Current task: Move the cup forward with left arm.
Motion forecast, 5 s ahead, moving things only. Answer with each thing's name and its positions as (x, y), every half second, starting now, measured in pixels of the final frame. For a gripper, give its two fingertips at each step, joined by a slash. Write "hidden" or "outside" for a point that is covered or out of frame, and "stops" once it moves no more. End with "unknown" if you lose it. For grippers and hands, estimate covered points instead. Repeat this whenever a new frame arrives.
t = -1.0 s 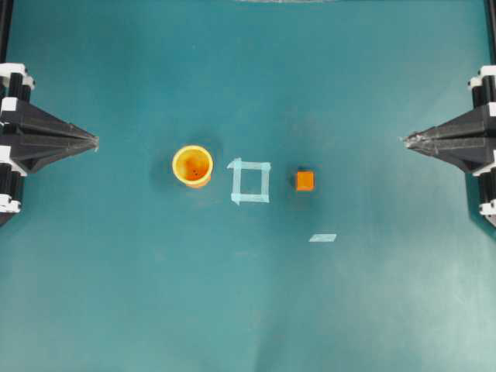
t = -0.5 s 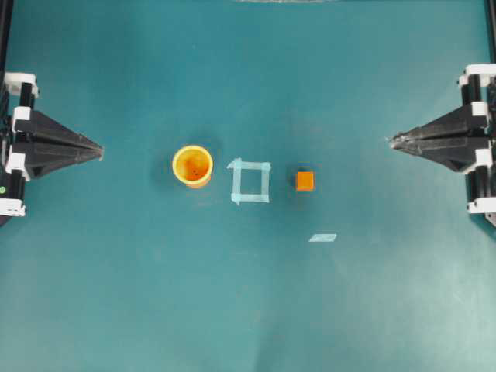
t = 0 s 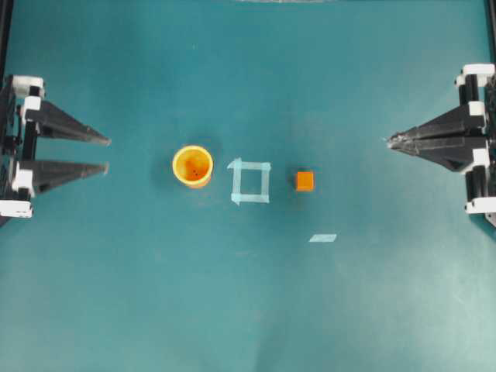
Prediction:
orange plastic cup: (192, 167) (192, 167) (192, 167) (192, 167) (192, 167) (195, 168) (198, 171) (200, 190) (193, 241) (178, 302) (161, 342)
robot's left gripper: (112, 136)/(109, 170) (125, 111)/(126, 167) (150, 132)/(151, 182) (174, 142)/(175, 189) (192, 146)/(193, 192) (209, 154)/(209, 198) (210, 156)/(211, 195) (213, 170)/(211, 209) (211, 223)/(201, 263) (197, 288)/(177, 327) (181, 334)/(155, 370)
robot's right gripper: (402, 150)/(401, 130) (402, 149)/(401, 129) (403, 146)/(402, 126) (406, 143)/(405, 122) stops

